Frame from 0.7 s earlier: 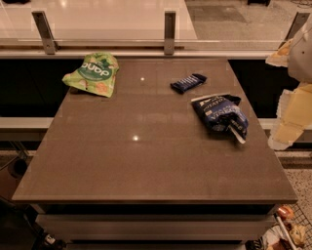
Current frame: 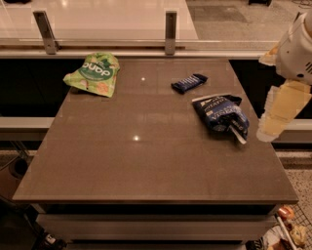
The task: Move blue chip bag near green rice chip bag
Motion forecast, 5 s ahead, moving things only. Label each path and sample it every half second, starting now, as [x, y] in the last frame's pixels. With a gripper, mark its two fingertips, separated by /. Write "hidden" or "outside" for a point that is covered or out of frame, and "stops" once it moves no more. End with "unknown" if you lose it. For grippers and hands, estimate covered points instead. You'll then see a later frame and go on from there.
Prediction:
blue chip bag: [221, 115] [221, 115] [221, 115] [222, 117] [223, 116] [222, 114] [222, 112] [218, 107] [208, 95] [179, 86] [147, 78]
robot gripper: [263, 138]/[260, 60] [244, 134]/[245, 68] [225, 129]/[231, 76] [214, 130]/[219, 93] [210, 126]/[214, 102] [211, 121]/[214, 101] [211, 118]/[214, 99] [207, 113]/[210, 93] [196, 103]/[200, 79] [168, 95]/[173, 67] [138, 88]/[141, 58]

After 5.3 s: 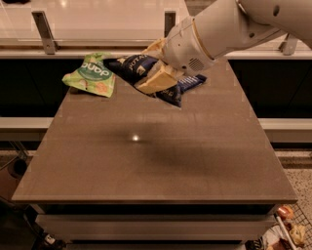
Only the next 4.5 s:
blue chip bag: [146, 78] [119, 83] [87, 88] [82, 89] [76, 89] [76, 95] [81, 108] [87, 120] stops
robot gripper: [137, 88]/[140, 58] [112, 93]/[112, 64] [82, 99]/[82, 70] [77, 100]/[76, 71] [71, 100]/[70, 71] [72, 108]/[67, 76] [76, 119]/[68, 67] [85, 124]/[77, 56] [100, 118]/[97, 51] [131, 108]/[141, 45]

